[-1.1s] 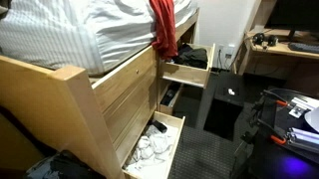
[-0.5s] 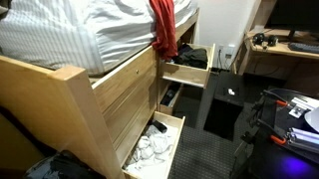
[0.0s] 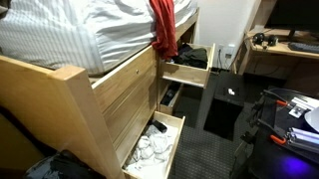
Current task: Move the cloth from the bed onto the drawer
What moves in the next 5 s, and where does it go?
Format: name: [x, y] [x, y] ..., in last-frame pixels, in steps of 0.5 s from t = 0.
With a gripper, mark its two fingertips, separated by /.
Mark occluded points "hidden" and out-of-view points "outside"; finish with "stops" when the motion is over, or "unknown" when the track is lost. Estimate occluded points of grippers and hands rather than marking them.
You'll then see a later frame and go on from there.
red cloth: [165, 28] [165, 28] [165, 28] [165, 28] [165, 28] [165, 28] [170, 28] [177, 28] [199, 27] [195, 28] [188, 29]
black robot gripper: outside outside outside outside [162, 5]/[172, 6] [165, 8]/[169, 10] [178, 7]/[181, 9] [191, 6]/[193, 7] outside outside outside

